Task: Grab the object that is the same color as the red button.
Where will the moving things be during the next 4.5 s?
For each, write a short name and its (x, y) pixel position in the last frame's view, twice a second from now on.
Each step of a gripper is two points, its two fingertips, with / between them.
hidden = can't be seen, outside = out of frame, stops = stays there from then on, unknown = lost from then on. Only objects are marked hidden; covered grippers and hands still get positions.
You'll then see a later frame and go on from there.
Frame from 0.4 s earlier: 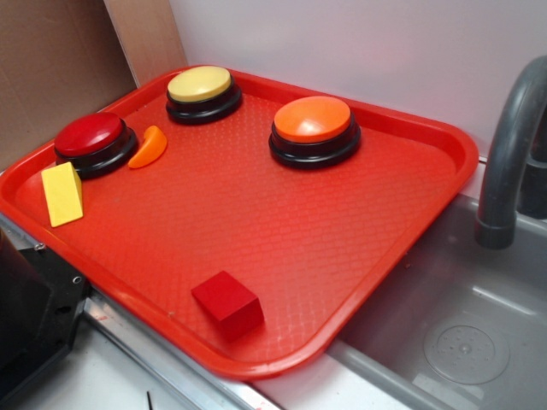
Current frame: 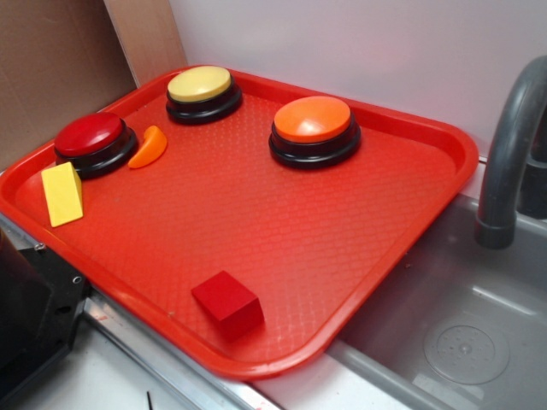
red block: (227, 305) (227, 305) (227, 305) (227, 305) (227, 305) (232, 310) (240, 309) (217, 265) (174, 172) (144, 117)
robot's right gripper: outside/(29, 25) (86, 113)/(174, 117) (117, 186)/(203, 184) (130, 245)/(213, 238) (161, 308)/(243, 289) (192, 338)/(275, 321) (225, 352)/(307, 338) (220, 296)/(276, 294) (175, 201)/(227, 205) (132, 126)/(183, 129)

